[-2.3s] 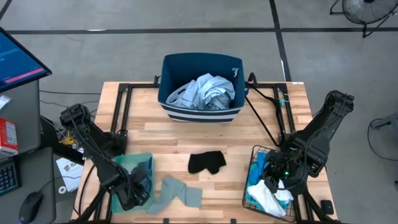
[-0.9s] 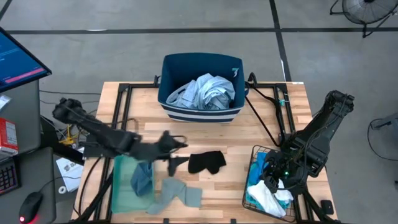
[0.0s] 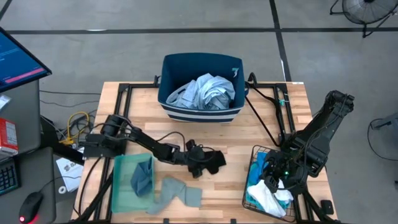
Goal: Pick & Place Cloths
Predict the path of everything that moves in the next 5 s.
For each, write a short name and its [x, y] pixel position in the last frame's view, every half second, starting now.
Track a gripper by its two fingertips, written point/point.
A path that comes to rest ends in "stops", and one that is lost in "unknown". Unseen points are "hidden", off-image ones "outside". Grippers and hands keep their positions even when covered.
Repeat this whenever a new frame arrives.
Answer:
black sock: [208, 162] [208, 155] [207, 148] [200, 158] [200, 173] [201, 174] [201, 174] [201, 173] [179, 163] [142, 147] [132, 176]
robot's left gripper: [204, 153]/[207, 165] [206, 155]/[206, 156] [207, 148]/[207, 149] [196, 145]/[195, 150] [194, 146]/[194, 156] [200, 162]/[201, 173] [202, 168]/[203, 178] [203, 172]/[203, 173] [191, 145]/[191, 145] [129, 141]/[129, 141] [136, 160]/[136, 160]
robot's right gripper: [259, 177]/[261, 172] [259, 176]/[261, 172] [258, 176]/[261, 171] [238, 168]/[240, 161] [234, 162]/[236, 153] [234, 162]/[237, 153] [235, 164]/[237, 155] [235, 164]/[238, 155] stops

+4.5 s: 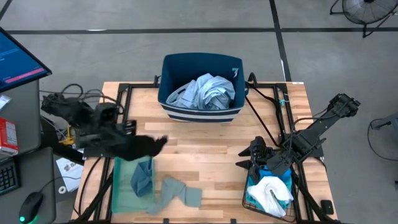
black sock: [142, 147] [132, 176] [137, 178] [133, 178] [132, 180] stops
gray sock: [176, 194] [176, 194] [176, 194] [176, 194] [176, 194] [176, 194] [176, 194] [176, 195] [176, 195] [166, 179] [155, 163]
robot's left gripper: [129, 141]/[129, 141] [136, 160]/[136, 160] [129, 178]/[129, 178] [118, 173]/[118, 173] [132, 177]/[132, 177] [138, 184]/[139, 185] [160, 173]/[161, 182] [183, 176]/[184, 186] [179, 182]/[180, 191] [183, 182]/[183, 183] [157, 156]/[157, 156]

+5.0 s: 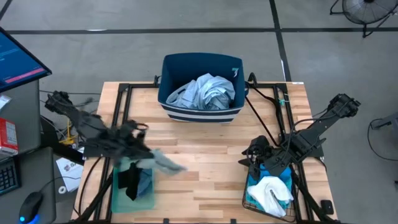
gray sock: [155, 163] [136, 176] [130, 185] [132, 185] [134, 183] stops
robot's left gripper: [157, 156]/[157, 156] [132, 175]/[132, 175] [136, 174]/[136, 174] [141, 177]/[141, 177] [142, 179]/[144, 184] [143, 148]/[143, 149] [129, 132]/[129, 132] [144, 150]/[144, 150] [146, 155]/[146, 155] [146, 164]/[146, 164] [146, 163]/[146, 164]
robot's right gripper: [238, 161]/[241, 153] [238, 160]/[241, 152] [237, 156]/[241, 149] [238, 156]/[241, 149] [238, 156]/[241, 149] [234, 152]/[234, 145] [271, 106]/[271, 106] [268, 115]/[268, 115] stops

